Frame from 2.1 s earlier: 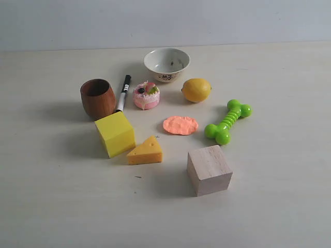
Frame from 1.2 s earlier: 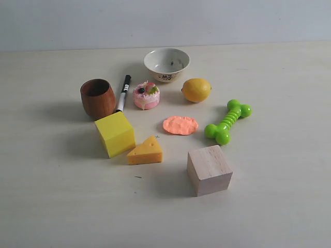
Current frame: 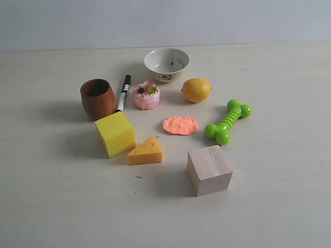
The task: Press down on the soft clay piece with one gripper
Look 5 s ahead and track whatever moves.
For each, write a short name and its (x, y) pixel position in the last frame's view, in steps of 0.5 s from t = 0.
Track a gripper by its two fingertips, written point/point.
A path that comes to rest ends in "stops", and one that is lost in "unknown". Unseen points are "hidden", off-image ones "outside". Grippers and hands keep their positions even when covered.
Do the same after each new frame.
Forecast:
robot's right gripper: outside outside (236, 56)/(236, 56) (212, 121)/(213, 121) (199, 92)/(200, 92) (186, 98)/(187, 98) (178, 105)/(179, 105) (181, 123)/(181, 123) (178, 120)/(178, 120) (178, 125)/(179, 124) (179, 129)/(180, 129)

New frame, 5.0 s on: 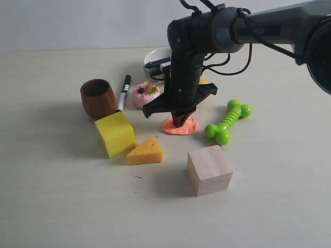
robot's right gripper: (179, 129)/(180, 129) (179, 130)/(180, 130) (180, 131)/(180, 131) (179, 126)/(179, 126) (172, 128)/(182, 124) (167, 122)/(180, 118) (171, 120)/(174, 119) (173, 120)/(173, 119) (167, 125)/(178, 121) (165, 125)/(178, 121) (161, 126)/(179, 121)

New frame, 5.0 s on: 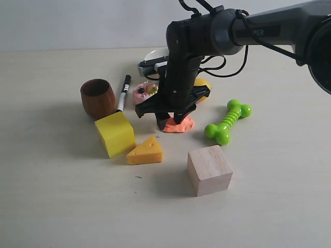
robot's right gripper: (161, 126)/(179, 121) (160, 125)/(178, 119) (171, 119)/(171, 119) (173, 116)/(173, 116) (179, 75)/(180, 75) (216, 11)/(217, 11) outside outside outside outside outside

